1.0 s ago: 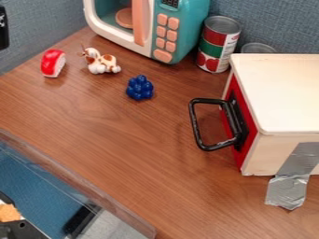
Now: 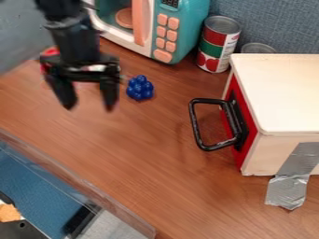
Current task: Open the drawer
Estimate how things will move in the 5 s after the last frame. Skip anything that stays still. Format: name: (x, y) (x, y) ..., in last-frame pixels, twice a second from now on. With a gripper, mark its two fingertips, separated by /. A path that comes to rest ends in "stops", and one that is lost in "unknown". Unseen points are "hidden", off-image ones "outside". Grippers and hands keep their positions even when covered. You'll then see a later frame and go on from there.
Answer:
wooden drawer with red front and black handle: (277, 121) (277, 121) (277, 121) (277, 121) (266, 121) (253, 120) (239, 120) (228, 120) (217, 122) (208, 123) (204, 125)
black robot gripper: (69, 108)/(110, 110) (124, 107)/(166, 105) (153, 118)/(193, 115) (168, 123)/(208, 119) (165, 125)/(197, 122) (157, 127)/(180, 125) (149, 129)/(162, 129) (139, 131)/(148, 132) (128, 135)/(137, 136) (114, 138)/(128, 139) (100, 139)/(128, 141)

